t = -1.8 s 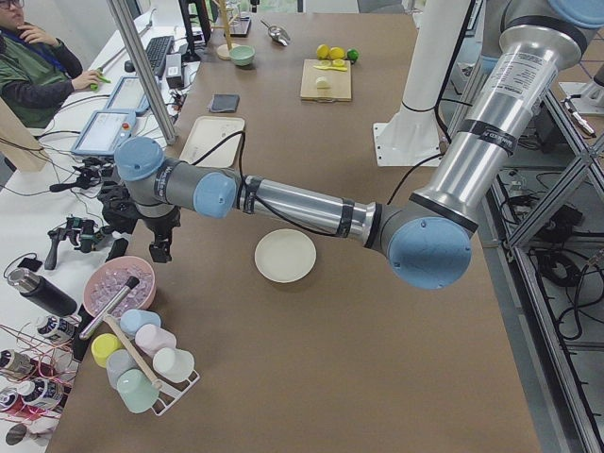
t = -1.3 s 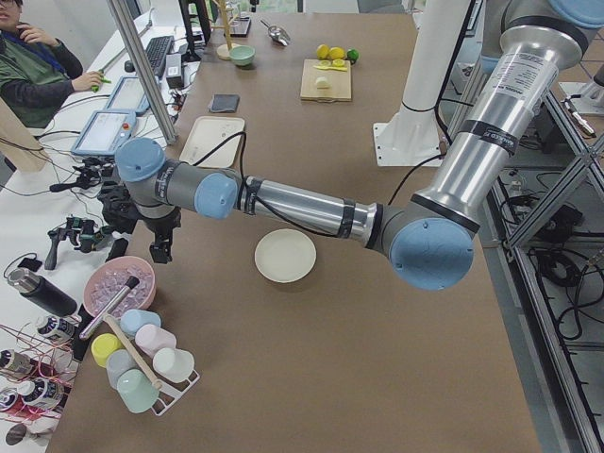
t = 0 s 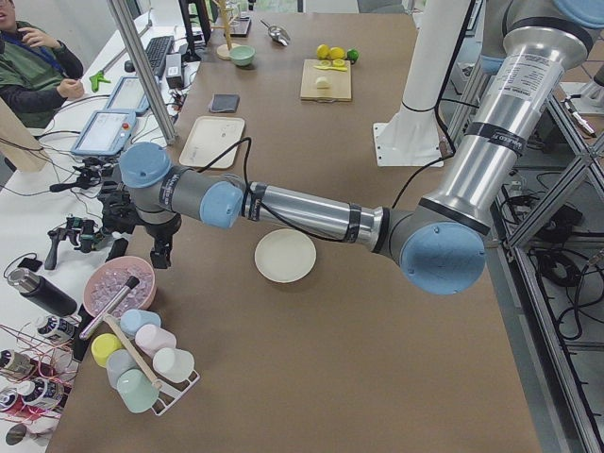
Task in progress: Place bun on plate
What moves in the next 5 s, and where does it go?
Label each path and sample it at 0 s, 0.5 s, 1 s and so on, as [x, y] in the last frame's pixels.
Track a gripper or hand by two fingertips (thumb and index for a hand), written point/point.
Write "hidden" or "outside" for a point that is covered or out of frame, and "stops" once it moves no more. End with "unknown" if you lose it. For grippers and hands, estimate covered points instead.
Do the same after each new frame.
round cream plate: [285, 256] [285, 256] [285, 256] [285, 256] [285, 256] [285, 255] [285, 254] [282, 245] [277, 230] [267, 192] [255, 140]
robot's left gripper: [167, 265]/[174, 232] [174, 254]/[183, 223] [204, 246]/[213, 217] [232, 267]/[243, 240] [250, 274]/[260, 251] [257, 282]/[267, 260] [261, 277]/[267, 266] [266, 275]/[269, 268] [264, 261]/[264, 260] [244, 212]/[245, 211] [239, 166]/[239, 165]
robot's right gripper: [251, 9]/[253, 1] [250, 8]/[253, 1] [252, 12]/[254, 4] [252, 12]/[254, 4] [252, 12]/[254, 4] [252, 12]/[254, 4] [253, 12]/[255, 5] [252, 12]/[254, 4] [252, 13]/[254, 5] [252, 15]/[254, 7] [253, 21]/[254, 13]

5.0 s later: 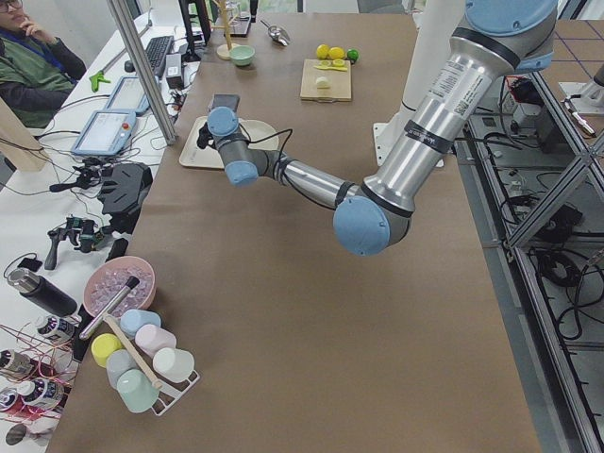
round cream plate: [255, 138] [267, 126] hidden hidden hidden hidden [291, 137] stops
robot's left gripper: [239, 164]/[240, 164] [257, 146]/[257, 145] [278, 144]/[279, 143] [283, 147]/[285, 141] [262, 148]/[270, 129] [229, 158]/[237, 137] [204, 178]/[213, 157] [202, 184]/[212, 162] [200, 185]/[210, 164] [198, 187]/[207, 166] [197, 190]/[206, 168]
robot's right gripper: [253, 21]/[254, 13] [254, 23]/[254, 15] [254, 25]/[254, 16] [252, 24]/[252, 17] [256, 28]/[255, 21] [273, 44]/[271, 37] [299, 61]/[298, 53] [314, 75]/[312, 65] [318, 80]/[316, 69] [321, 84]/[319, 74] [322, 83]/[321, 78]

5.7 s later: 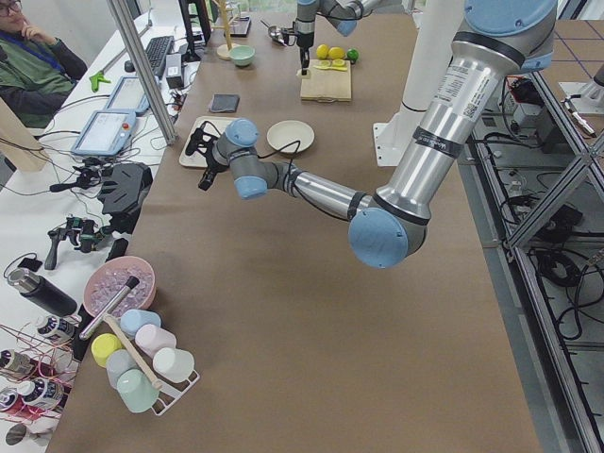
small pale bun: [304, 74] [283, 80] [283, 96] [285, 112] [288, 128] [289, 135] [291, 142] stops
robot's left gripper: [201, 186]/[211, 165] [205, 182]/[215, 161] [205, 175]/[215, 153] [203, 171]/[214, 150] [203, 173]/[214, 151] [204, 175]/[214, 153] [192, 192]/[202, 170] [167, 215]/[177, 189] [143, 255]/[152, 224] [141, 271]/[144, 236] [152, 277]/[152, 243]
robot's right gripper: [304, 73]/[303, 72] [282, 78]/[282, 78] [274, 102]/[274, 101] [282, 118]/[281, 117] [288, 123]/[284, 118] [290, 120]/[284, 112] [265, 96]/[262, 88] [243, 62]/[242, 54] [238, 36]/[238, 27] [245, 15]/[247, 7] [260, 9]/[261, 1]

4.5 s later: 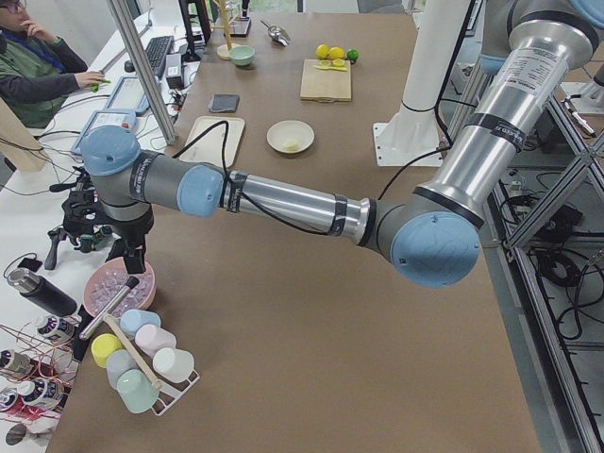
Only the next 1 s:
hand on the left: [98, 73]/[108, 78] [92, 67]/[101, 71] [87, 61]/[95, 64]
robot's left gripper: [141, 270]/[144, 235] [152, 277]/[152, 242] [157, 276]/[157, 243]
robot's right gripper: [245, 16]/[246, 8] [259, 9]/[260, 1] [264, 9]/[266, 2]

